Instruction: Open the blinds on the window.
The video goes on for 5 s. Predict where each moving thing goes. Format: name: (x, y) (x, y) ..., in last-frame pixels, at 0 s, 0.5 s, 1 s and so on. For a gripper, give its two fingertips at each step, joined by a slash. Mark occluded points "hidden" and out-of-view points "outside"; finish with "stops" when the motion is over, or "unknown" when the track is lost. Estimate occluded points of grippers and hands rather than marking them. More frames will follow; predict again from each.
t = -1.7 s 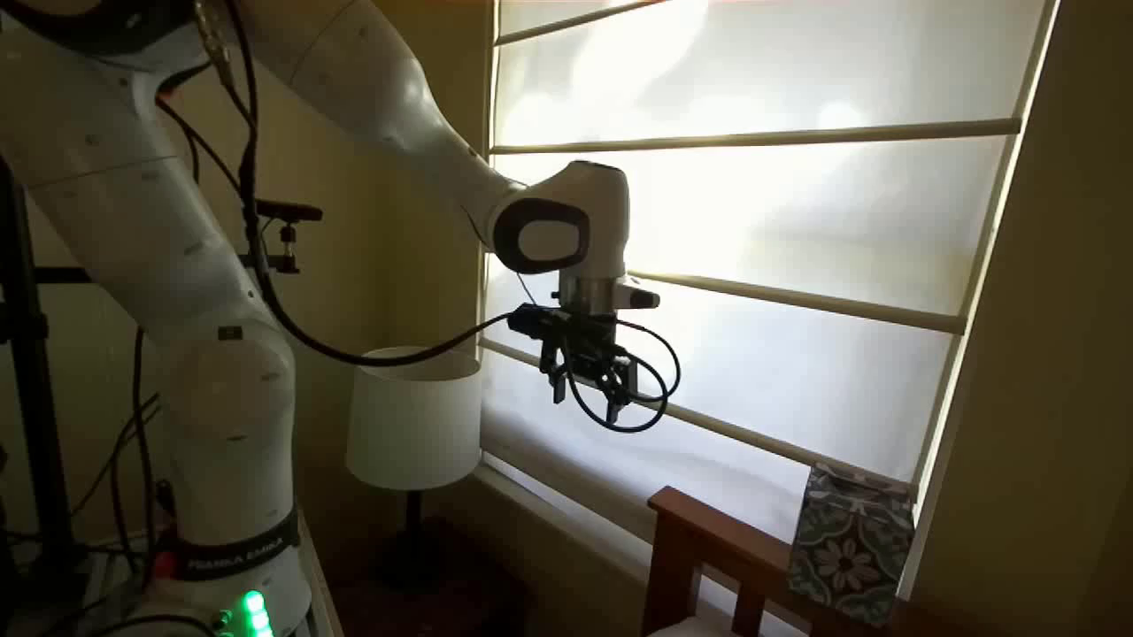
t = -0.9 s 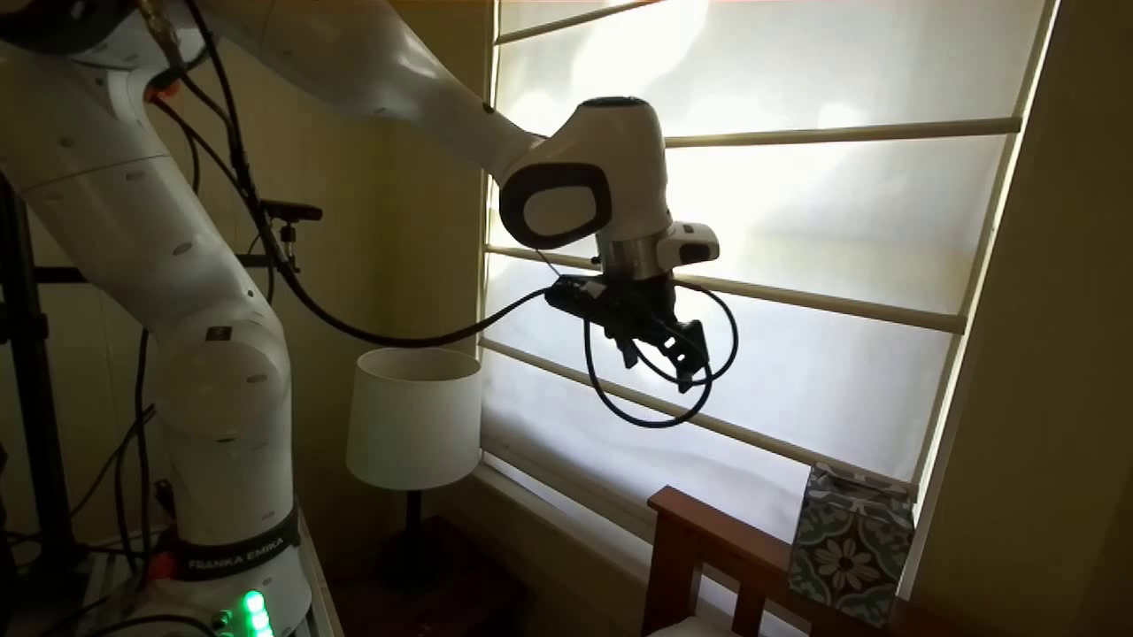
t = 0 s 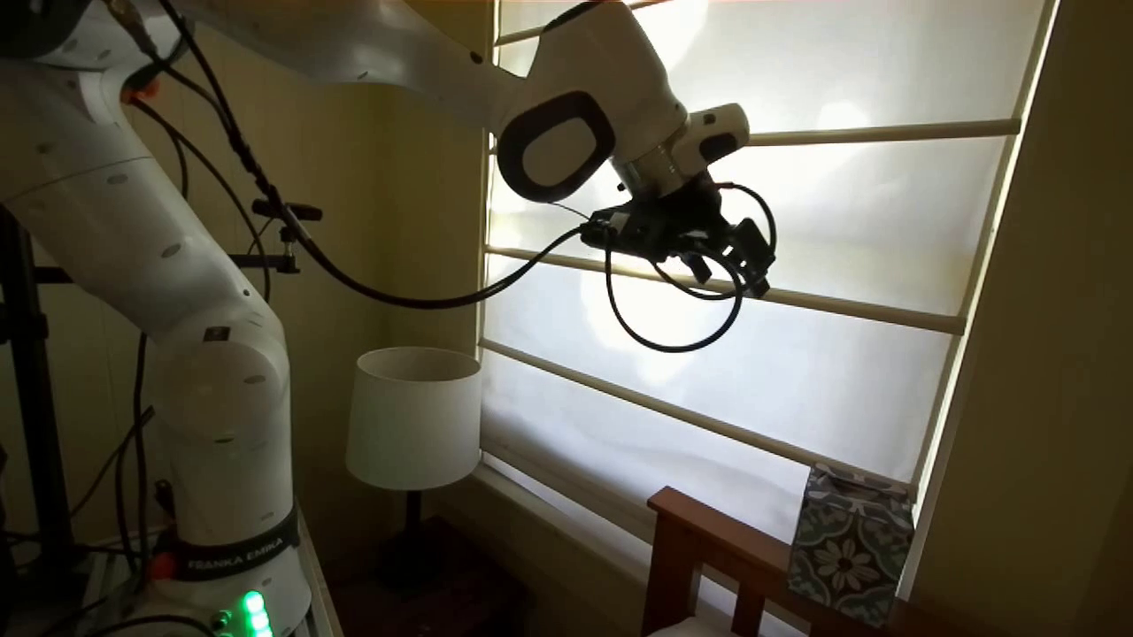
gripper: (762, 292)/(709, 280) (839, 155)/(789, 150) (934, 39)/(875, 43) outside outside outside outside outside outside outside outside

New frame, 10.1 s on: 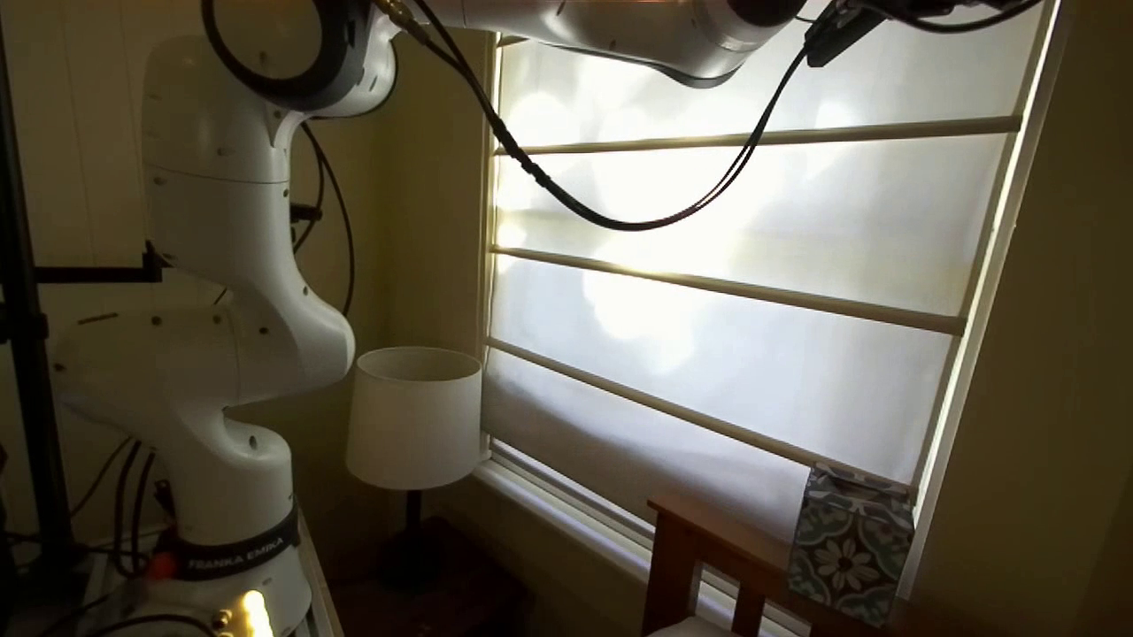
white fabric window blind: (738, 265) (737, 257) (736, 250) (736, 246) (739, 226) (740, 216) (740, 213) (742, 202) (745, 189) (746, 179) (747, 175)
thin pull cord: hidden (1009, 57) (984, 97) (973, 116) (950, 169) (934, 205) (927, 229) (934, 269) (926, 287) (868, 248) (882, 192)
gripper: outside (1002, 122)/(991, 126) (965, 196)/(955, 198) (954, 215)/(944, 217) (903, 338)/(895, 337) (875, 434)/(867, 431) (880, 441)/(872, 438) (873, 560)/(865, 554) outside outside outside

